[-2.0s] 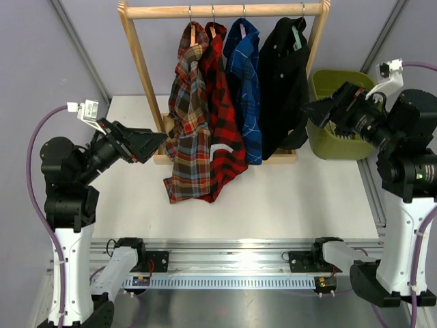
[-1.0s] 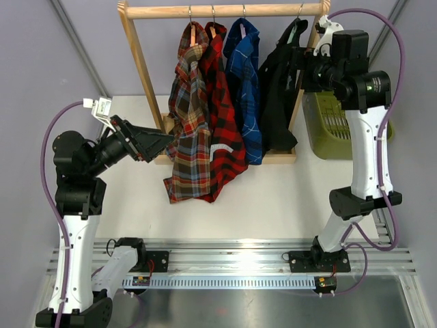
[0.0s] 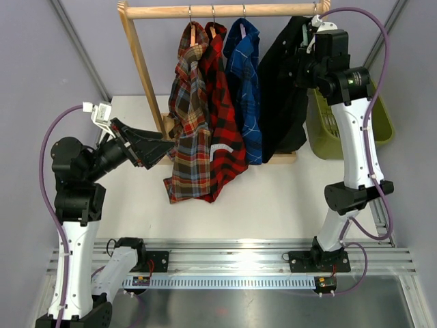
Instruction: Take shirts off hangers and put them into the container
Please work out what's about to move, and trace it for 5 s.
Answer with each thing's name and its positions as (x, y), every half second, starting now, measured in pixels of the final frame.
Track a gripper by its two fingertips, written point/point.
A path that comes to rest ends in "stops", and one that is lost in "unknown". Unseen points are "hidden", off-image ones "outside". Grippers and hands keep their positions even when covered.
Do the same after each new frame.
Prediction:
black shirt: (284, 90) (287, 81) (291, 89) (298, 108) (302, 130) (296, 150) (292, 164) (290, 172) (288, 174) (281, 157) (278, 148)
mint green hanger: (304, 46) (309, 42) (313, 51) (322, 70) (326, 97) (317, 115) (309, 129) (306, 139) (299, 140) (281, 112) (271, 98)
blue plaid shirt: (244, 89) (244, 90) (244, 94) (244, 95) (244, 95) (244, 95) (244, 95) (244, 95) (244, 95) (241, 95) (236, 95)
lilac hanger: (243, 42) (243, 44) (243, 48) (243, 49) (243, 49) (243, 49) (243, 49) (243, 49) (243, 49) (239, 48) (234, 47)
robot's left gripper: (163, 133)/(175, 141) (163, 136)/(175, 143) (163, 128)/(174, 136) (167, 109)/(175, 118) (226, 93)/(230, 105) (286, 113)/(294, 133) (302, 114)/(317, 137) (321, 120)/(328, 130) (313, 120)/(314, 120) (288, 83)/(289, 83) (278, 71)/(279, 71)
robot's right gripper: (295, 77)/(297, 77) (300, 80)/(303, 79) (310, 92)/(312, 91) (312, 109)/(314, 109) (320, 147)/(322, 147) (307, 161)/(309, 161) (302, 175)/(304, 175) (301, 182)/(303, 182) (301, 174)/(315, 172) (306, 170)/(322, 168) (305, 178)/(305, 178)

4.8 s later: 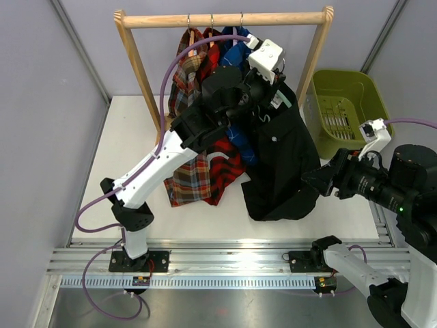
black shirt: (280, 152) (277, 143) (273, 135) (274, 139) (276, 141) (277, 144) (277, 148) (279, 146) (286, 149) (288, 159) (278, 166)
mint green hanger: (276, 102) (266, 92) (258, 82) (261, 89) (263, 91) (263, 95) (263, 99) (263, 95) (257, 92) (243, 104) (228, 128)
blue plaid shirt: (238, 95) (233, 96) (227, 96) (229, 98) (229, 98) (229, 98) (230, 98) (232, 98) (229, 97) (226, 95) (227, 90)
lilac hanger: (236, 47) (231, 47) (223, 46) (225, 48) (225, 48) (225, 48) (226, 48) (225, 48) (223, 48) (219, 48) (214, 48)
robot's left gripper: (282, 74)/(282, 74) (275, 67)/(276, 67) (259, 51)/(260, 51) (264, 61)/(265, 61) (267, 64)/(268, 64) (267, 67)/(267, 67) (268, 76)/(268, 76) (274, 73)/(274, 74) (256, 59)/(256, 59) (221, 46)/(221, 46) (219, 87)/(219, 87)
robot's right gripper: (303, 174)/(317, 173) (307, 173)/(307, 173) (300, 188)/(309, 188) (302, 177)/(325, 177) (303, 188)/(309, 188) (305, 192)/(327, 187) (297, 177)/(320, 172) (297, 169)/(305, 165) (316, 177)/(316, 177) (359, 173)/(359, 173) (341, 176)/(341, 176)

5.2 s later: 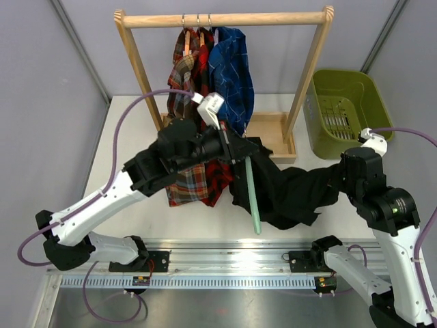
black shirt: (282, 188) (277, 197) (274, 200) stops
mint green hanger: (251, 184) (259, 184) (269, 181) (281, 177) (290, 174) (291, 175) (292, 172) (291, 143) (290, 96) (292, 81) (296, 76)
robot's left gripper: (256, 144)/(256, 145) (279, 148)/(280, 148) (283, 143)/(283, 143) (291, 133)/(292, 134) (299, 133)/(299, 133) (300, 139)/(300, 140) (265, 110)/(293, 131) (194, 134)/(221, 147) (185, 159)/(210, 170) (180, 162)/(206, 172) (181, 164)/(207, 174)
robot's right gripper: (335, 174)/(335, 174) (322, 166)/(339, 170) (326, 145)/(354, 149) (308, 159)/(329, 159) (303, 173)/(311, 173) (305, 178)/(305, 178) (306, 175)/(306, 175) (306, 145)/(306, 145) (301, 97)/(301, 97) (303, 84)/(303, 84) (305, 75)/(305, 75)

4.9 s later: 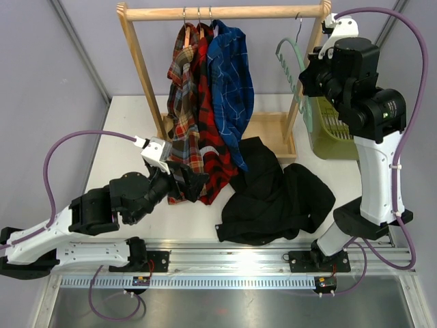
black shirt: (273, 199) (273, 199) (273, 199) (273, 199) (273, 199) (273, 199) (270, 200) (264, 199) (262, 198) (282, 193) (327, 147)
mint green hanger: (296, 77) (297, 68) (295, 58) (292, 62) (290, 59) (291, 61) (292, 59) (287, 61) (289, 61) (289, 64) (285, 62)
robot's left gripper: (181, 164)/(207, 174) (182, 165)/(207, 175) (181, 165)/(206, 175) (174, 166)/(199, 175) (176, 167)/(201, 176) (180, 166)/(205, 176) (180, 172)/(205, 181) (171, 175)/(195, 183) (170, 175)/(193, 184) (171, 176)/(194, 185) (178, 176)/(202, 186)
robot's right gripper: (305, 75)/(305, 75) (308, 71)/(308, 71) (303, 58)/(303, 58) (294, 68)/(294, 68) (313, 96)/(345, 99) (290, 181)/(315, 184) (261, 192)/(284, 193) (243, 192)/(265, 193) (260, 192)/(260, 192) (292, 179)/(292, 179) (340, 130)/(340, 130)

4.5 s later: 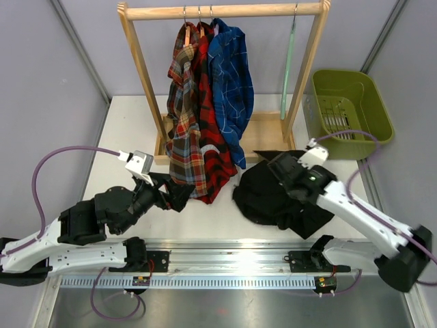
black shirt: (282, 193) (327, 147) (373, 101) (380, 60) (385, 59) (361, 75) (346, 112) (347, 114) stops
robot's left gripper: (171, 176)/(194, 185) (178, 176)/(202, 186) (181, 176)/(203, 187) (183, 176)/(205, 188) (192, 177)/(215, 188) (197, 175)/(221, 187) (198, 174)/(221, 185) (186, 173)/(208, 183) (177, 172)/(199, 182) (176, 174)/(198, 183) (172, 175)/(192, 184)
robot's right gripper: (292, 179)/(292, 179) (340, 130)/(340, 130) (390, 63)/(390, 63) outside outside (367, 54)/(367, 54) (352, 105)/(352, 105) (327, 125)/(343, 135) (368, 45)/(397, 62) (305, 72)/(328, 72) (220, 108)/(242, 100)

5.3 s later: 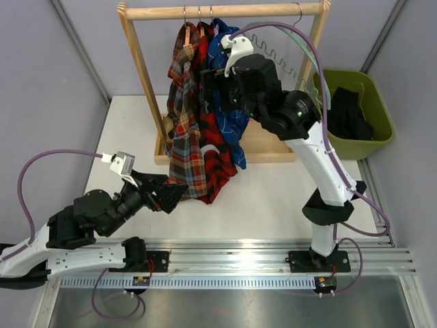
blue plaid shirt: (231, 85) (230, 86) (229, 87) (236, 89) (249, 91) (253, 96) (256, 100) (258, 101) stops
lilac hanger: (217, 41) (217, 41) (217, 41) (233, 41) (259, 41) (267, 41) (275, 41) stops
robot's left gripper: (168, 176)/(187, 185) (167, 179)/(186, 188) (160, 181)/(179, 188) (159, 183)/(178, 190) (161, 183)/(181, 190) (164, 182)/(183, 189) (163, 183)/(182, 190) (162, 184)/(180, 191) stops
robot's right gripper: (202, 97)/(230, 88) (213, 79)/(244, 73) (210, 81)/(239, 76) (226, 77)/(240, 76) (246, 70)/(260, 69) (271, 59)/(284, 55) (282, 50)/(282, 50) (264, 62)/(266, 61) (265, 66)/(265, 66) (265, 64)/(283, 58) (270, 61)/(290, 55)

